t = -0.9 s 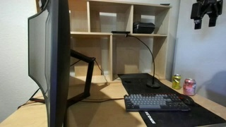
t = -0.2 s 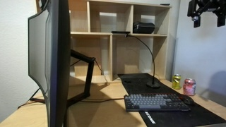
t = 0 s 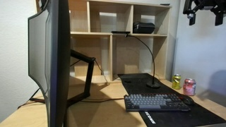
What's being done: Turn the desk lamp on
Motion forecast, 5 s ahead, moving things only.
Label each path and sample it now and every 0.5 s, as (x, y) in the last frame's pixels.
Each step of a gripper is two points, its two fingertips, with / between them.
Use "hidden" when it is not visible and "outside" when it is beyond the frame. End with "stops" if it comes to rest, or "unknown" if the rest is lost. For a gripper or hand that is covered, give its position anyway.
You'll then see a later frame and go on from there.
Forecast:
gripper: (217, 25)/(193, 25) (215, 23)/(191, 22) (219, 4)/(198, 0) (198, 28)/(178, 25) (174, 52)/(157, 49) (157, 65)/(144, 61) (141, 82)/(133, 76) (136, 79)/(133, 72) (135, 77)/(133, 71) (132, 76)/(133, 69) (131, 79)/(131, 72)

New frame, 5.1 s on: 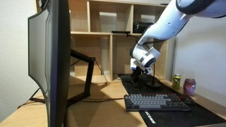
gripper: (132, 83)/(131, 77) (130, 87)/(131, 81) (129, 86)/(129, 80) (134, 77)/(133, 72) (133, 77)/(133, 72) (130, 78)/(131, 74) (130, 80)/(131, 76) (129, 82)/(130, 78) (128, 83)/(129, 79) (128, 82)/(129, 80) (127, 82)/(128, 81)

